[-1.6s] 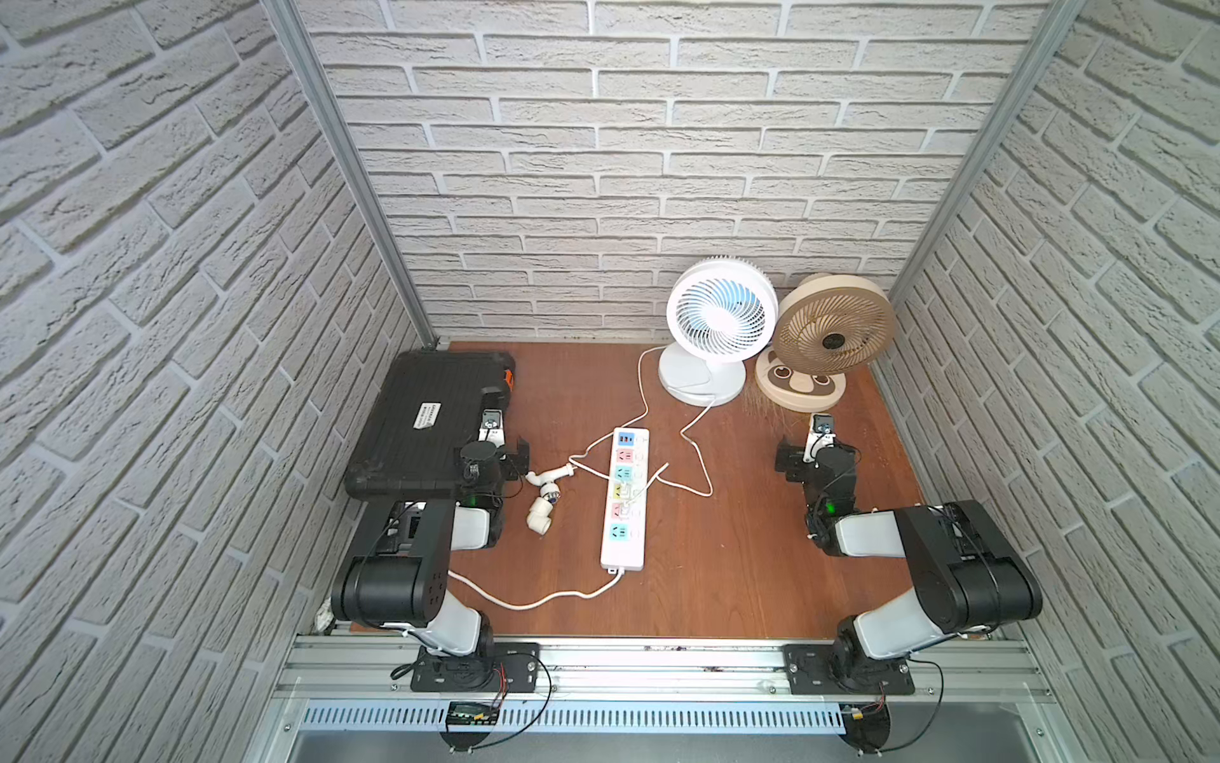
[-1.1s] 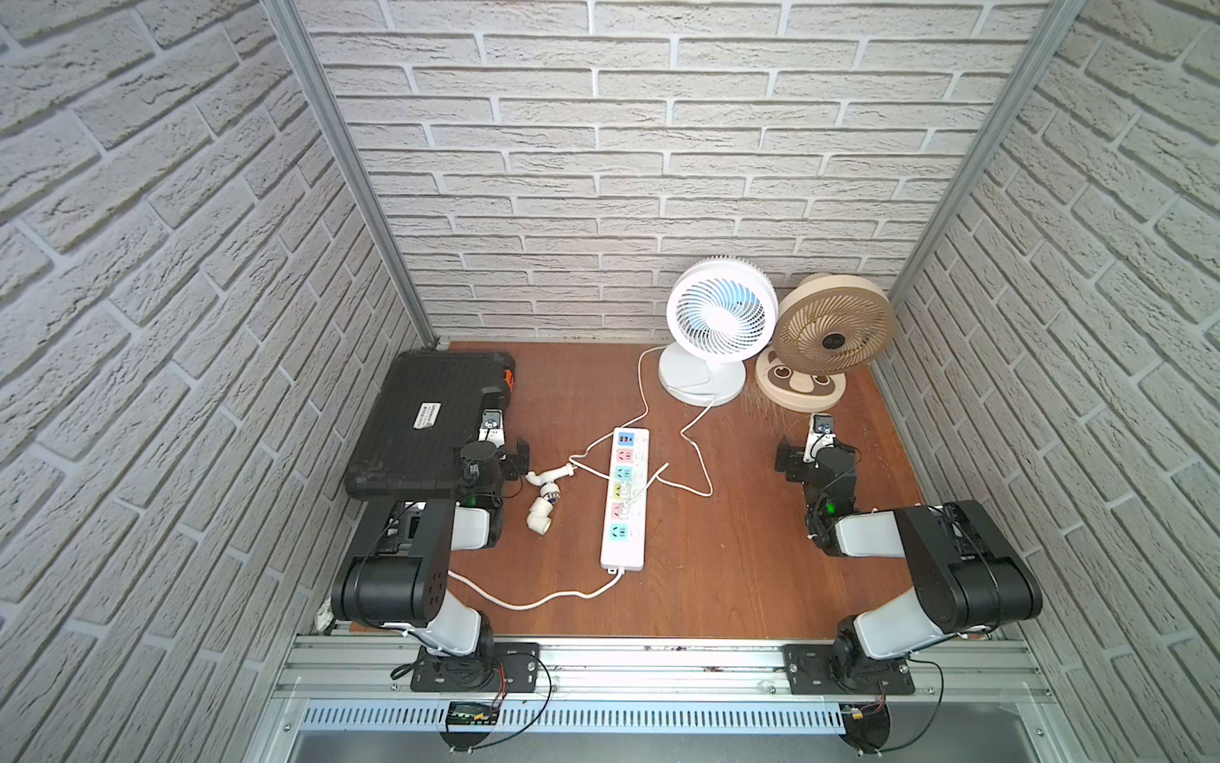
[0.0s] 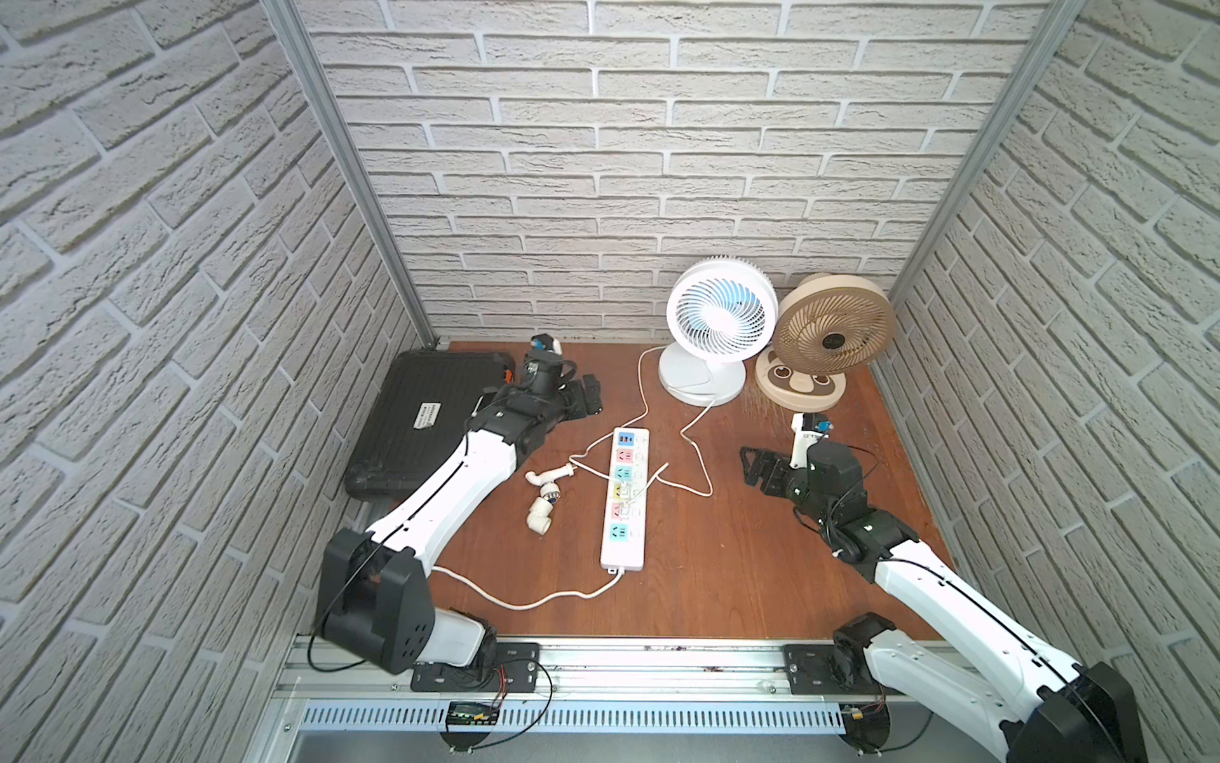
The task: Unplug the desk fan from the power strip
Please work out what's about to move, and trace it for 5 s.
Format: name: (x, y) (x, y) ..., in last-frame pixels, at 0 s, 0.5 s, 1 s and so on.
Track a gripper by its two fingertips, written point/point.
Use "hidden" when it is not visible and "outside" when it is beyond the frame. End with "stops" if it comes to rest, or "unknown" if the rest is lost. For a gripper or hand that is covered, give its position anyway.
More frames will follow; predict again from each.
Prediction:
left gripper: (574, 387)/(597, 387) (588, 411)/(620, 413) (602, 435)/(643, 440) (608, 444)/(652, 450) stops
right gripper: (747, 477)/(745, 452) (735, 488)/(733, 462) (723, 499)/(720, 471) (712, 505)/(707, 476) (692, 517)/(684, 488) (653, 534)/(643, 505) (631, 537)/(624, 509) (628, 531)/(625, 504) stops

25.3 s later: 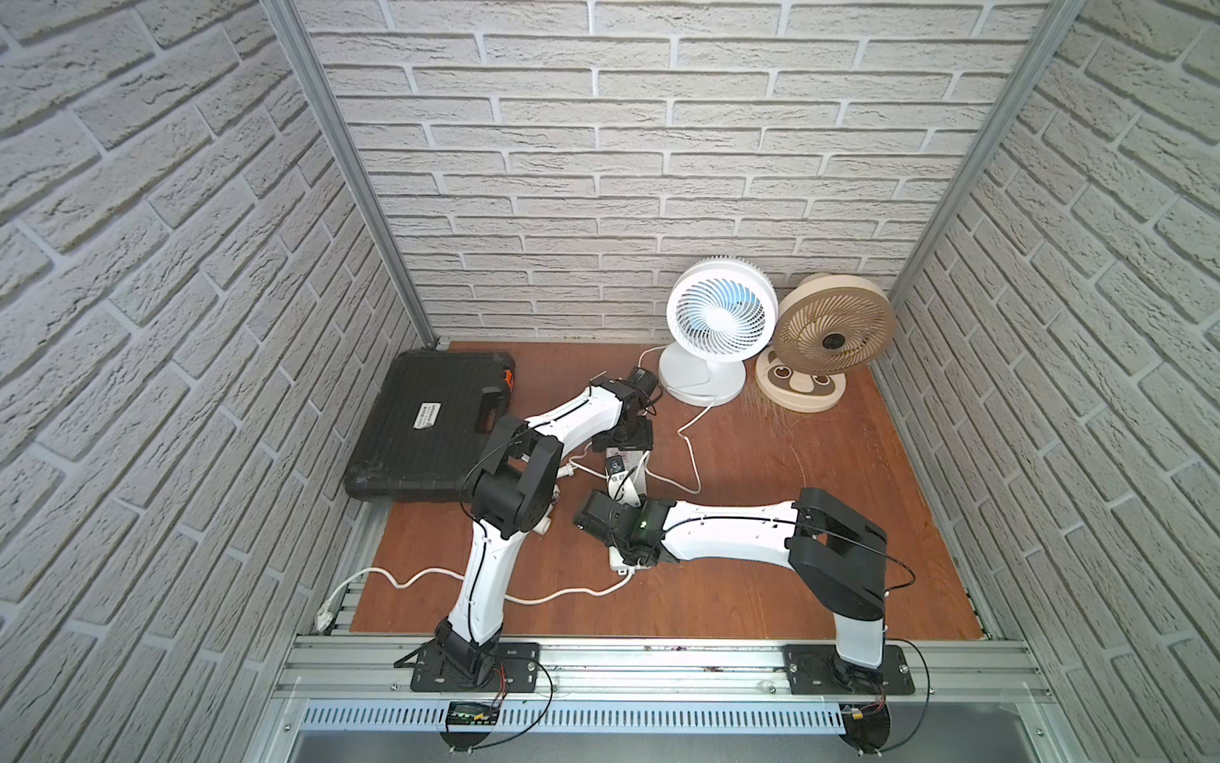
right gripper: (610, 511)/(623, 500) (609, 513)/(622, 501) (607, 514)/(621, 502) (607, 515)/(620, 504) (615, 512)/(627, 500) (613, 506)/(625, 494) (612, 508)/(625, 497) (629, 506)/(642, 497) (662, 487)/(674, 484) (695, 469)/(707, 471) (715, 458)/(726, 464)

